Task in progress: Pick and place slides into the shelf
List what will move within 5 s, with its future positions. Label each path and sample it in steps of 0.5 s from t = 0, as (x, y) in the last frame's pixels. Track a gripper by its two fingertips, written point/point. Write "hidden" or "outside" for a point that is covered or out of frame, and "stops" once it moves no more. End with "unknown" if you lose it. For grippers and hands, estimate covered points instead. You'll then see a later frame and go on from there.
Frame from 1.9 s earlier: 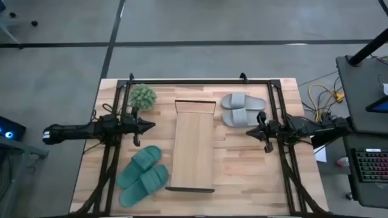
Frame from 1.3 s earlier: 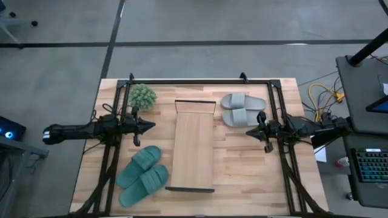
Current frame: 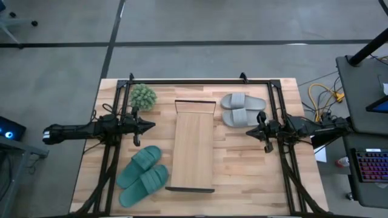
robot's left gripper: (156, 126)/(156, 126) (156, 126)/(156, 126) (156, 126)/(156, 126) (156, 126)/(156, 126) (156, 125)/(156, 125) (155, 121)/(155, 121) (150, 110)/(150, 110) (143, 89)/(143, 89) (155, 75)/(155, 75) (173, 89)/(173, 89) (178, 103)/(178, 103)
robot's right gripper: (246, 133)/(246, 133) (246, 133)/(246, 133) (246, 133)/(246, 133) (246, 133)/(246, 133) (246, 131)/(246, 131) (246, 129)/(246, 129) (259, 109)/(259, 109) (278, 93)/(278, 93) (275, 81)/(275, 81) (257, 85)/(257, 84) (243, 98)/(244, 95)

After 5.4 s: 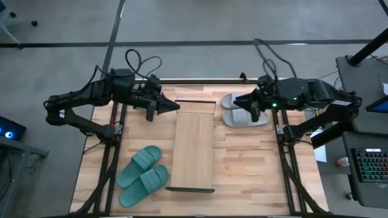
robot's left gripper: (180, 107)/(180, 107) (183, 114)/(183, 114) (186, 114)/(186, 114) stops
robot's right gripper: (234, 103)/(236, 100) (235, 113)/(238, 110) (235, 107)/(240, 104) (234, 105)/(238, 103) (238, 105)/(242, 104) (241, 114)/(246, 113) (244, 119)/(249, 118) (241, 118)/(245, 118) (240, 119)/(245, 118) stops

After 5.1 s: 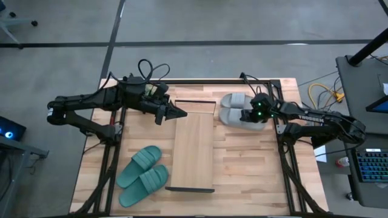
grey slide sandal: (242, 119) (241, 119) (241, 119) (239, 118) (235, 115) (238, 114) (242, 110) (242, 106) (241, 101) (237, 109) (233, 117)
robot's right gripper: (239, 120)/(242, 120) (236, 119)/(239, 120) (235, 118)/(237, 119) (231, 116)/(232, 117) (228, 113)/(229, 113) (231, 114)/(231, 114) (235, 110)/(235, 111) (238, 106)/(239, 106) (237, 100)/(237, 100) (234, 108)/(234, 108) (229, 118)/(229, 118)

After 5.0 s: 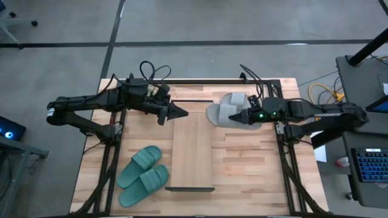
grey slide sandal: (233, 117) (222, 126) (213, 134) (206, 133) (199, 132) (195, 135) (195, 136) (195, 136) (195, 137) (192, 140) (192, 141)
robot's right gripper: (229, 118)/(229, 118) (219, 128)/(219, 128) (209, 136)/(209, 136) (202, 134)/(203, 134) (193, 134)/(193, 134) (187, 136)/(188, 136) (189, 136)/(190, 136) (189, 137)/(190, 137) (189, 138)/(189, 138) (185, 141)/(186, 141) (186, 142)/(186, 142)

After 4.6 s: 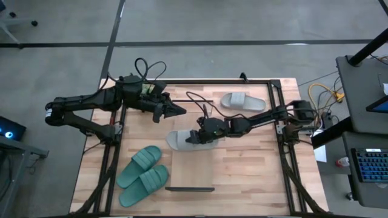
robot's right gripper: (186, 141)/(186, 141) (186, 143)/(186, 142) (186, 143)/(186, 143) (186, 142)/(187, 142) (185, 143)/(188, 143) (185, 144)/(188, 143) (186, 142)/(191, 141) (191, 139)/(196, 137) (199, 130)/(205, 128) (210, 120)/(215, 119) (216, 116)/(222, 114)

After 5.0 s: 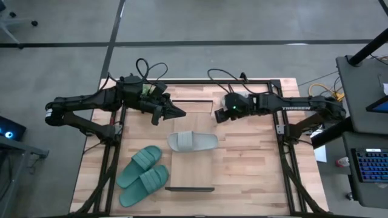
grey slide sandal: (243, 102) (243, 102) (243, 102) (243, 102) (243, 102) (243, 102) (243, 102) (244, 101) (246, 97) (247, 94) (245, 93)
robot's right gripper: (216, 116)/(222, 114) (227, 108)/(232, 107) (234, 104)/(240, 105) (239, 101)/(245, 102) (238, 106)/(243, 106) (236, 102)/(242, 103) (233, 103)/(238, 103) (236, 102)/(236, 102) (237, 98)/(237, 98) (238, 93)/(238, 93) (236, 91)/(236, 91)

